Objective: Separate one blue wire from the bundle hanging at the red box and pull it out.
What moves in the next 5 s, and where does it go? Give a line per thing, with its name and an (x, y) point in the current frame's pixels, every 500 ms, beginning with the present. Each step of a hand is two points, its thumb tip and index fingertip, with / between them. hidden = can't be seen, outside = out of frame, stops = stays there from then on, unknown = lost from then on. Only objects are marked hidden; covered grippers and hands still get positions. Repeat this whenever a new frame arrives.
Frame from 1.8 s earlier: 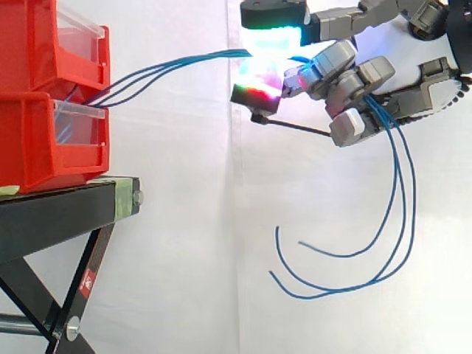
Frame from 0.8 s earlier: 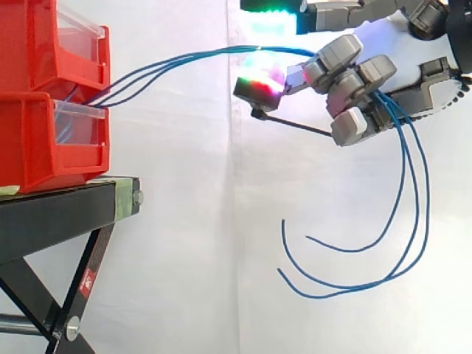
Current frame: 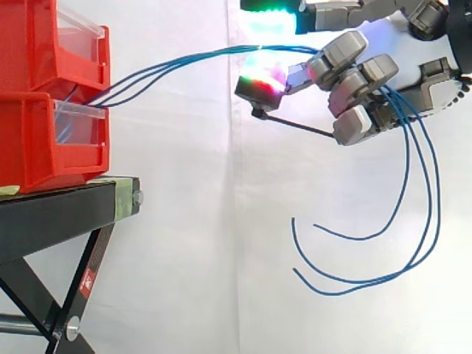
blue wire bundle: (383, 88) (383, 88) (376, 93) (368, 97) (361, 101) (372, 96) (377, 91) (383, 87) (375, 91) (372, 94) (378, 88)
robot hand: (268, 27)/(268, 59) (269, 32)/(270, 58) (270, 35)/(268, 60) (270, 39)/(265, 63) (272, 45)/(265, 65) (270, 34)/(264, 64) (270, 33)/(267, 60) (270, 32)/(269, 55) (270, 36)/(265, 62) (271, 33)/(263, 63) (271, 29)/(264, 62)

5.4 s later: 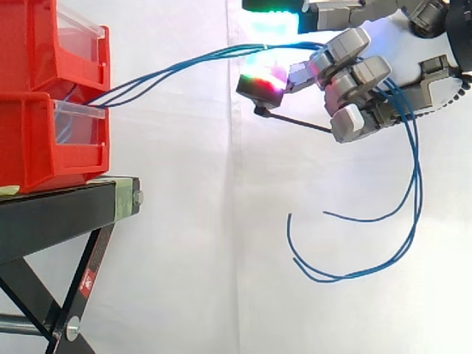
blue wire bundle: (382, 84) (382, 84) (374, 91) (369, 95) (366, 96) (367, 94) (373, 89) (373, 88) (372, 88) (373, 88) (377, 88)
robot hand: (271, 28)/(268, 58) (269, 29)/(268, 52) (270, 36)/(267, 59) (271, 41)/(266, 63) (272, 43)/(267, 64) (271, 38)/(266, 61) (270, 28)/(266, 57) (269, 25)/(264, 54) (269, 24)/(263, 53) (269, 26)/(262, 52) (270, 37)/(262, 61)

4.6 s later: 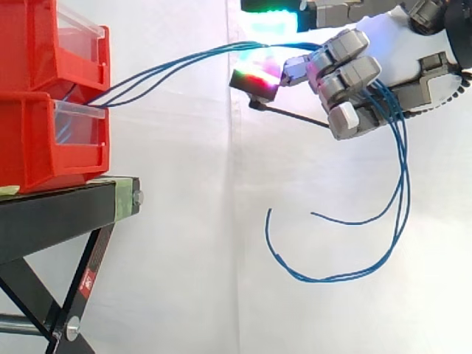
blue wire bundle: (373, 88) (378, 88) (358, 97) (357, 98) (363, 93) (366, 90) (365, 91) (362, 95) (360, 98) (361, 94) (364, 87)
robot hand: (269, 28)/(262, 52) (271, 39)/(263, 63) (273, 44)/(263, 63) (272, 37)/(263, 63) (271, 27)/(263, 62) (270, 26)/(263, 59) (271, 34)/(262, 58) (275, 44)/(261, 61) (278, 54)/(260, 64) (274, 41)/(260, 63) (269, 24)/(260, 61)

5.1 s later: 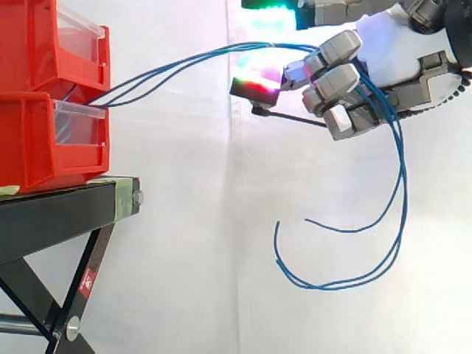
blue wire bundle: (367, 85) (368, 84) (367, 84) (369, 84) (367, 88) (361, 95) (358, 96) (357, 94) (355, 91) (356, 84) (357, 75)
robot hand: (268, 23)/(260, 60) (269, 26)/(261, 57) (269, 24)/(260, 57) (270, 29)/(260, 55) (271, 38)/(260, 61) (272, 43)/(262, 64) (274, 45)/(262, 65) (274, 41)/(262, 65) (274, 35)/(262, 64) (270, 23)/(261, 63) (266, 12)/(258, 52)

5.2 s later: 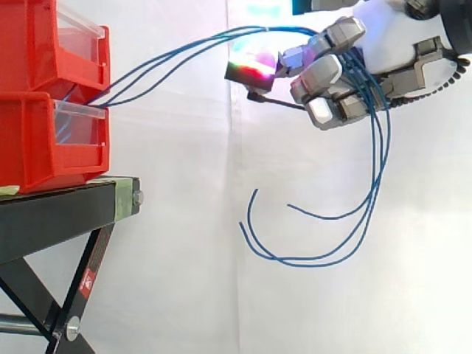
robot hand: (264, 9)/(255, 46) (263, 13)/(254, 41) (268, 24)/(255, 41) (267, 12)/(254, 41) (264, 5)/(254, 41) (264, 13)/(254, 41) (266, 20)/(254, 43) (267, 20)/(254, 43) (263, 7)/(254, 43) (265, 15)/(254, 43) (267, 23)/(254, 43)

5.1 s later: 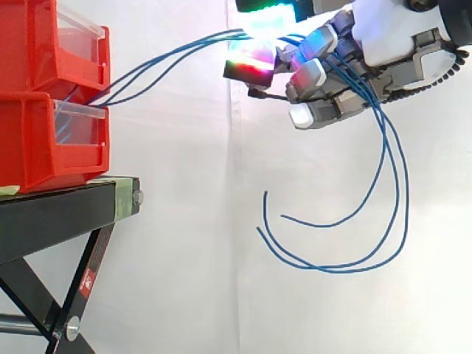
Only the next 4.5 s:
blue wire bundle: (355, 80) (353, 75) (354, 69) (354, 67) (355, 69) (354, 73) (357, 67) (358, 62) (359, 65) (359, 67)
robot hand: (268, 24)/(254, 44) (264, 4)/(254, 41) (262, 0)/(253, 39) (263, 4)/(253, 37) (263, 7)/(252, 36) (264, 6)/(252, 37) (265, 9)/(251, 35) (266, 11)/(251, 34) stops

